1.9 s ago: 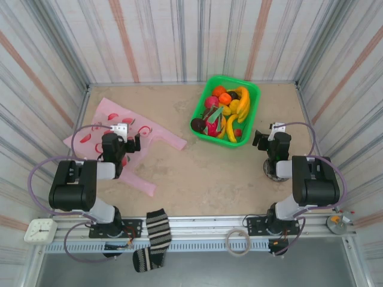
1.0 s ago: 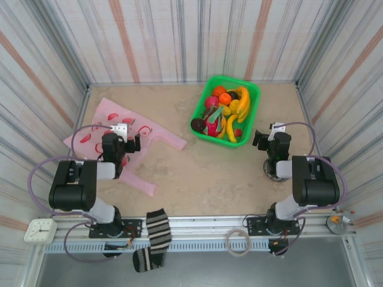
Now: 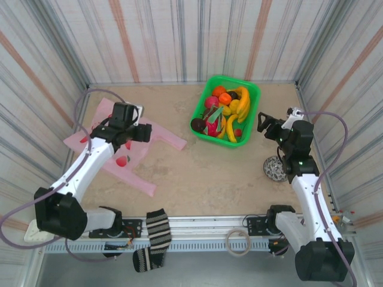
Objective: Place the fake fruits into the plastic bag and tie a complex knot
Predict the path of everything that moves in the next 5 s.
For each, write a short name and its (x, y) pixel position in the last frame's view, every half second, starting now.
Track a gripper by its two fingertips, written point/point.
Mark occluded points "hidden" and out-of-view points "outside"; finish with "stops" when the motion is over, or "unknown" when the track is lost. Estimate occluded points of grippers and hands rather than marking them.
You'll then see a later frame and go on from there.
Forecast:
pink plastic bag: (120, 142) (120, 142) (120, 142) (119, 142) (132, 136) (138, 141) (145, 141) stops
robot's left gripper: (129, 127)/(149, 131) (134, 147)/(152, 152) (137, 146)/(150, 150) (142, 146)/(142, 146) (134, 122)/(135, 122) (140, 122)/(140, 122) (143, 121)/(143, 121) (138, 116)/(139, 116) (126, 105)/(126, 105) (138, 113)/(138, 113) (140, 115)/(140, 115)
robot's right gripper: (260, 114)/(278, 120) (253, 116)/(271, 122) (255, 116)/(272, 121) (254, 117)/(272, 122) (231, 123)/(247, 122) (192, 143)/(206, 136) (171, 129)/(183, 125) (175, 129)/(175, 129) (180, 137)/(185, 136) (169, 145)/(185, 130) (166, 139)/(181, 120)

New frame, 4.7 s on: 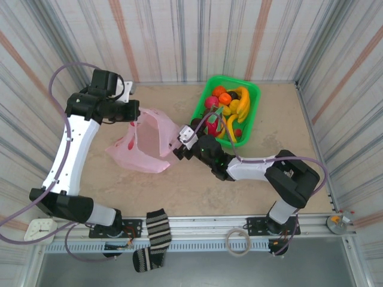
pink plastic bag: (145, 141) (143, 139) (141, 139) (142, 142) (156, 128) (159, 130) (160, 130) (159, 130) (158, 130) (155, 133) (152, 136)
robot's left gripper: (139, 114)/(139, 114) (140, 117)/(140, 117) (141, 127)/(156, 131) (136, 131)/(150, 137) (138, 124)/(138, 124) (135, 121)/(135, 121) (141, 118)/(141, 118) (143, 119)/(143, 119) (144, 119)/(144, 119) (132, 108)/(132, 108) (137, 115)/(137, 115)
robot's right gripper: (170, 143)/(185, 126) (167, 134)/(175, 123) (173, 121)/(173, 121) (173, 122)/(173, 122) (198, 112)/(198, 112) (194, 113)/(207, 115) (197, 126)/(210, 133) (193, 138)/(202, 151) (169, 139)/(174, 147) (175, 157)/(175, 157) (176, 150)/(185, 156)

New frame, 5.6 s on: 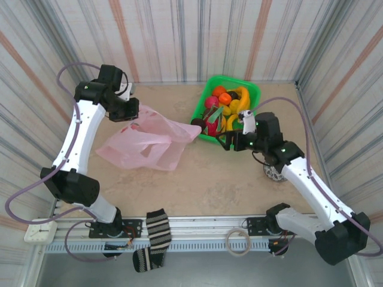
pink plastic bag: (148, 141) (151, 141) (152, 142) (152, 142) (153, 142) (153, 142) (155, 142) (156, 142) (156, 142) (156, 143) (162, 141)
red and green dragon fruit: (213, 123) (213, 123) (213, 123) (217, 122) (221, 121) (225, 121) (232, 114) (233, 120) (231, 136) (199, 164) (193, 147)
dark red apple: (209, 115) (209, 115) (209, 115) (211, 117) (213, 120) (215, 123) (219, 125) stops
dark purple round fruit: (198, 125) (198, 125) (198, 125) (201, 126) (204, 127) (207, 129) (210, 132) (212, 134) (212, 134) (212, 134) hidden
robot's left gripper: (137, 117)/(137, 117) (138, 119)/(138, 119) (138, 119)/(138, 119) (138, 119)/(138, 119) (138, 119)/(138, 119) (139, 119)/(139, 119) (141, 119)/(141, 119) (142, 119)/(142, 119) (143, 120)/(143, 120) (145, 120)/(145, 120) (150, 121)/(150, 121)
robot's right gripper: (216, 137)/(233, 135) (212, 123)/(230, 124) (209, 128)/(226, 126) (204, 127)/(219, 122) (206, 124)/(217, 121) (221, 122)/(233, 121) (231, 114)/(243, 116) (238, 107)/(250, 108) (230, 139)/(240, 134) (199, 169)/(207, 158) (190, 151)/(200, 140)

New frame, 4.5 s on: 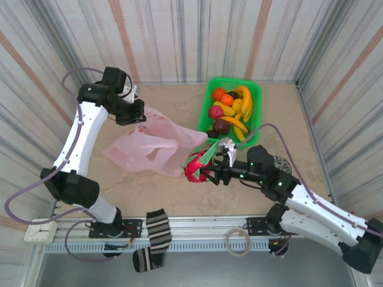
pink plastic bag: (156, 143) (162, 141) (167, 139) (172, 137) (175, 137) (173, 137) (170, 137) stops
red and green dragon fruit: (199, 164) (193, 147) (185, 141) (178, 143) (175, 142) (173, 139) stops
robot's left gripper: (145, 120)/(145, 120) (150, 121)/(150, 121) (163, 122)/(163, 122) (166, 118)/(166, 118) (165, 118)/(165, 118) (160, 118)/(160, 118) (151, 119)/(152, 119) (151, 120)/(151, 120) (152, 120)/(152, 120) (149, 120)/(149, 120) (148, 120)/(148, 120)
robot's right gripper: (200, 169)/(208, 158) (190, 151)/(200, 141) (174, 143)/(185, 133) (170, 153)/(181, 143) (170, 151)/(183, 141) (172, 147)/(186, 136) (183, 150)/(199, 138) (180, 167)/(189, 150) (181, 168)/(187, 147) (218, 109)/(234, 105) (218, 132)/(236, 136)

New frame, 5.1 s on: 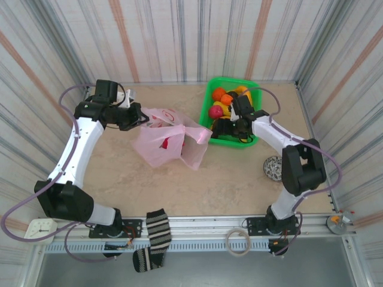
dark red apple: (221, 126) (220, 126) (220, 125) (223, 122) (224, 118) (226, 117) (221, 136) (207, 155) (196, 146) (186, 146) (176, 154)
dark purple round fruit: (212, 134) (214, 135) (217, 135) (220, 136) (221, 137) (221, 137) (221, 137) (221, 137) (221, 137) hidden (221, 137)
robot's left gripper: (148, 120)/(148, 120) (148, 120)/(148, 120) (148, 120)/(148, 120) (148, 120)/(148, 120) (148, 120)/(148, 120) (148, 120)/(148, 120) (149, 118)/(149, 118) (149, 118)/(149, 118) (151, 118)/(151, 118) (156, 120)/(156, 120) (155, 120)/(155, 119)
robot's right gripper: (215, 131)/(233, 134) (211, 129)/(230, 125) (211, 134)/(228, 128) (217, 130)/(228, 127) (218, 127)/(230, 124) (220, 127)/(232, 122) (211, 143)/(223, 134) (200, 172)/(209, 161) (189, 155)/(199, 145) (174, 156)/(183, 145) (163, 167)/(171, 153)

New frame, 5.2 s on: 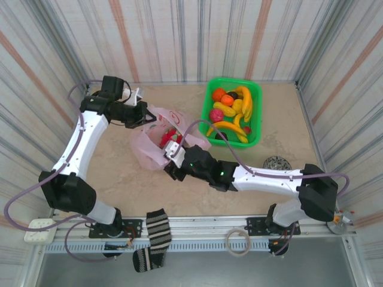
dark red apple: (172, 157) (164, 146) (157, 140) (156, 149) (155, 152) stops
robot's right gripper: (160, 165)/(169, 151) (159, 147)/(169, 137) (151, 149)/(163, 139) (152, 148)/(167, 135) (164, 154)/(179, 140) (173, 160)/(187, 144) (173, 165)/(185, 147) (172, 155)/(185, 135) (194, 126)/(209, 112) (213, 116)/(231, 114) (215, 114)/(233, 117)

